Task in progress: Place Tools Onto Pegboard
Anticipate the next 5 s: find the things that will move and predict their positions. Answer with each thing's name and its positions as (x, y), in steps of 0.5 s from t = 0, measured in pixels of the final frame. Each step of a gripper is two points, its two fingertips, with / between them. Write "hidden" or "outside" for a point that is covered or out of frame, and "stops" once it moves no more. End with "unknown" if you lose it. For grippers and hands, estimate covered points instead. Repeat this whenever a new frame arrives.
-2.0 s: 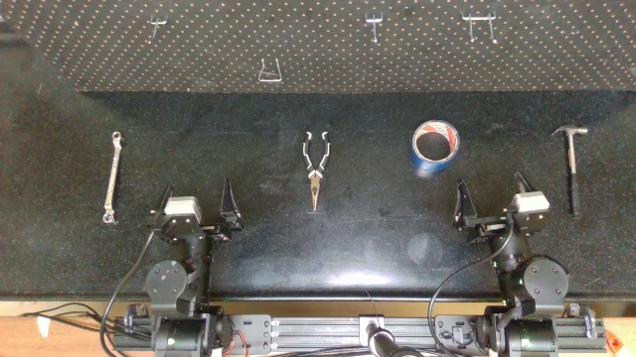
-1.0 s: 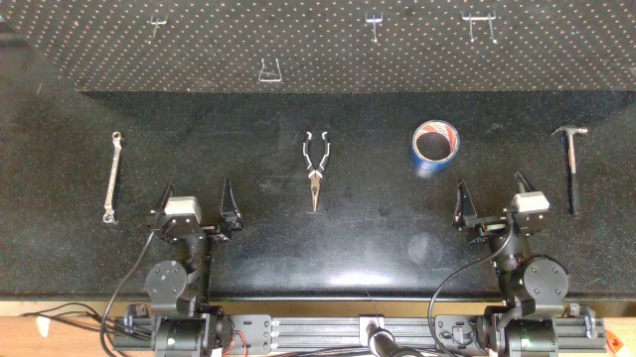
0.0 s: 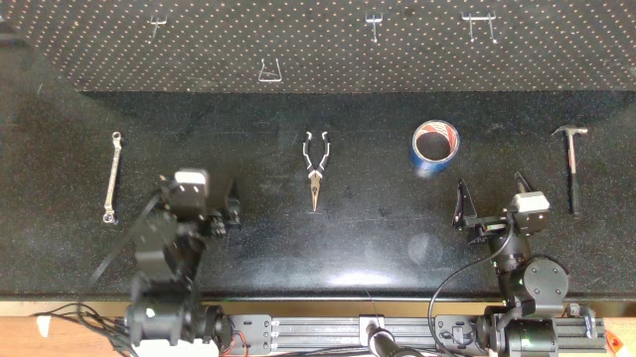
silver ring wrench: (112, 178) (112, 178) (112, 178) (112, 178) (112, 178) (112, 178) (112, 178) (110, 178) (91, 160) (111, 150) (131, 139)
left gripper: (177, 180)/(234, 178) (97, 196)/(152, 183) (84, 192)/(134, 184) (77, 188)/(122, 185) (92, 188)/(133, 186) (96, 188)/(129, 186) (103, 187)/(122, 186) (107, 186)/(114, 186) (87, 170)/(95, 170) (108, 160)/(116, 160) (129, 149)/(137, 148)

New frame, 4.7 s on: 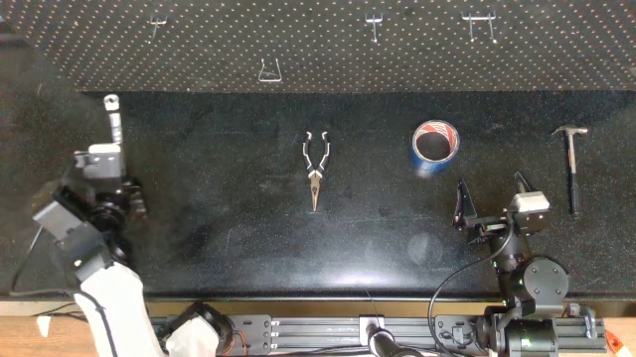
silver ring wrench: (118, 147) (140, 134) (161, 122) (167, 107) (164, 97) (162, 93) (163, 91) (166, 91) (173, 66) (176, 54) (176, 54)
left gripper: (116, 157)/(124, 156) (138, 144)/(146, 143) (159, 132)/(167, 131) (165, 118)/(173, 116) (163, 107)/(171, 105) (161, 105)/(169, 103) (162, 103)/(170, 101) (161, 102)/(174, 100) (146, 114)/(186, 109) (154, 166)/(206, 153) (203, 192)/(256, 183)

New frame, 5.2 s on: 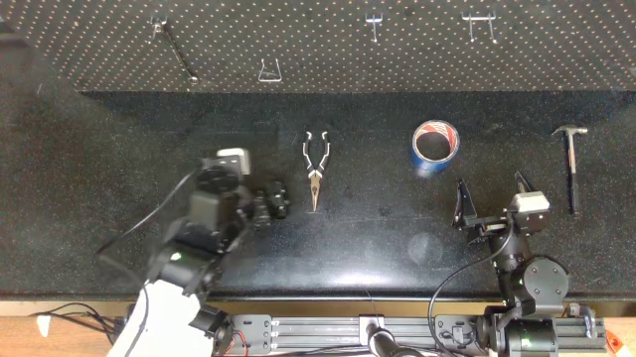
black and white pliers: (316, 169) (316, 169) (316, 169) (316, 169) (315, 168) (310, 170) (264, 126) (228, 72) (245, 53) (252, 50) (257, 54)
left gripper: (230, 188)/(282, 186) (269, 174)/(318, 172) (293, 162)/(338, 161) (295, 155)/(336, 154) (299, 153)/(328, 151) (297, 155)/(320, 153) (248, 109)/(273, 106) (211, 55)/(238, 51) (230, 35)/(258, 29) (235, 29)/(265, 23) (227, 35)/(265, 30)

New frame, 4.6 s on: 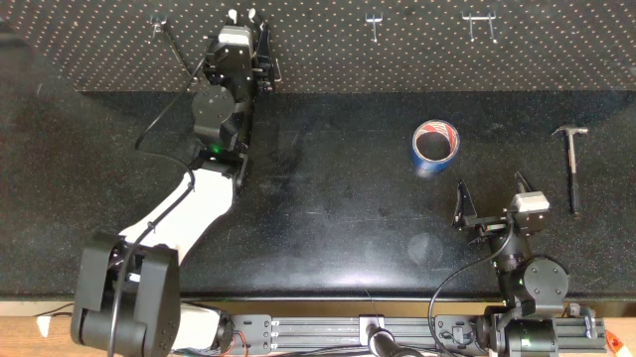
black and white pliers: (252, 50) (258, 55) (263, 60) (268, 65) stops
blue tape roll: (435, 146) (435, 146) (435, 146) (435, 146) (435, 146) (435, 146) (435, 146) (435, 146) (435, 146) (428, 132) (410, 96)
left gripper: (235, 29)/(265, 22) (225, 37)/(265, 32) (215, 45)/(265, 42) (206, 54)/(264, 52) (191, 119)/(248, 118) (177, 180)/(233, 179) stops
right gripper: (461, 178)/(518, 172) (461, 178)/(518, 172) (461, 178)/(518, 172) (461, 178)/(518, 172) (461, 178)/(518, 172) (461, 178)/(518, 172) (462, 178)/(519, 172) (442, 167)/(496, 160) (406, 149)/(450, 144) (394, 135)/(427, 132) (378, 106)/(402, 102)

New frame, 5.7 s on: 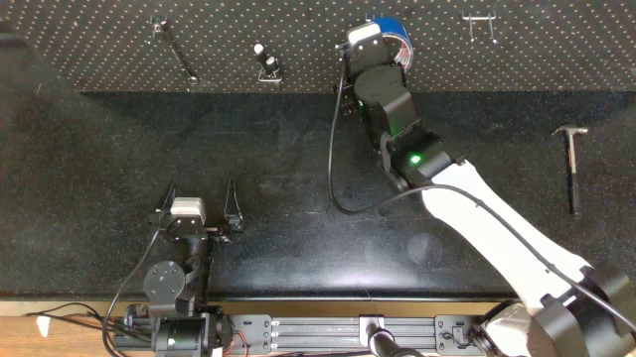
blue tape roll: (385, 47) (380, 41) (375, 37) stops
claw hammer with black handle: (572, 168) (572, 168) (572, 168) (572, 168) (572, 168) (572, 168) (572, 168) (572, 168) (572, 168) (573, 163) (575, 153)
right gripper: (355, 64)/(367, 60) (352, 57)/(362, 54) (348, 53)/(357, 50) (331, 55)/(368, 45) (340, 87)/(395, 69) (411, 130)/(463, 114) (508, 167)/(556, 159) (559, 189)/(604, 184) (549, 187)/(591, 181) (553, 183)/(587, 179) (563, 174)/(585, 172)

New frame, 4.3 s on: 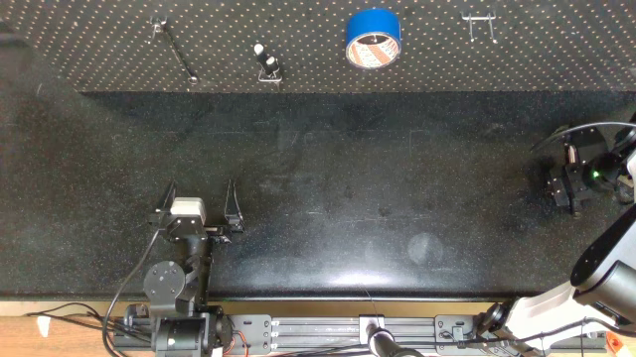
claw hammer with black handle: (572, 168) (574, 157) (576, 146) (547, 107) (491, 72) (479, 63) (477, 48) stops
right gripper: (550, 186)/(588, 181) (559, 177)/(586, 174) (569, 168)/(583, 167) (540, 136)/(551, 137) (486, 104)/(498, 104) (470, 102)/(493, 101) (465, 120)/(513, 120) (467, 159)/(526, 161) (460, 179)/(517, 178) (453, 182)/(514, 170) (455, 181)/(516, 169)

